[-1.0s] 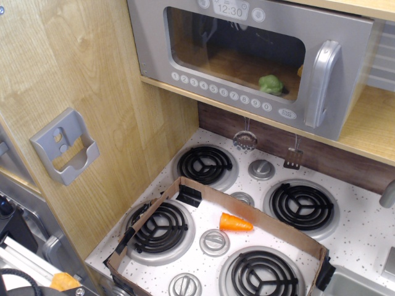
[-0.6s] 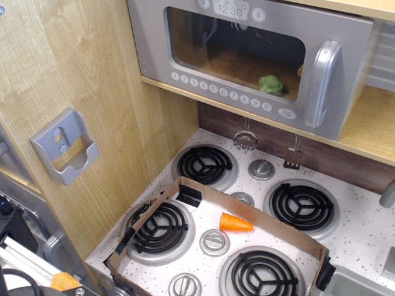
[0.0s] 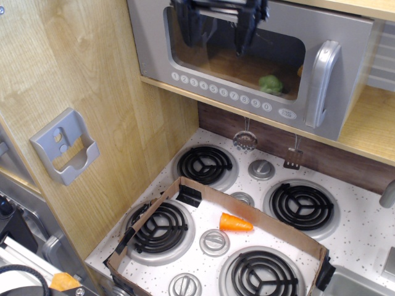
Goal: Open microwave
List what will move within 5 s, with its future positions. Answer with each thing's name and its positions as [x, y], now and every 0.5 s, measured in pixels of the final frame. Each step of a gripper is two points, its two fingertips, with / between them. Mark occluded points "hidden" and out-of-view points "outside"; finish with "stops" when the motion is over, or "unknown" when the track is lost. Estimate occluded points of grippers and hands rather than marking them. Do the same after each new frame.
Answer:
gray microwave door: [241, 54] [241, 54] [241, 54] [241, 54] [241, 54] [234, 62] [220, 73] [212, 78] stops
black robot gripper: [190, 46]/[241, 55] [220, 77]/[271, 88] [260, 94]/[314, 105] [286, 93]/[337, 103] [303, 81]/[344, 90] [287, 104]/[316, 110] [246, 134]/[305, 141] [300, 167]/[359, 170] [393, 128]/[394, 139] [327, 110]/[352, 121] [260, 92]/[309, 104]

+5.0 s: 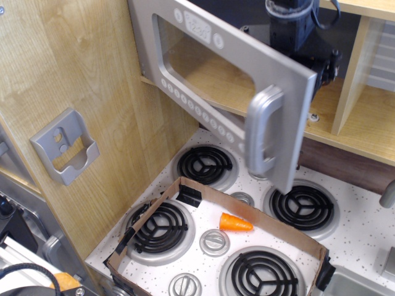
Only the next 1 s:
gray microwave door: [212, 78] [172, 93] [124, 109]
black robot gripper: [260, 92]/[309, 104] [216, 126]/[265, 139] [160, 155]/[209, 169]

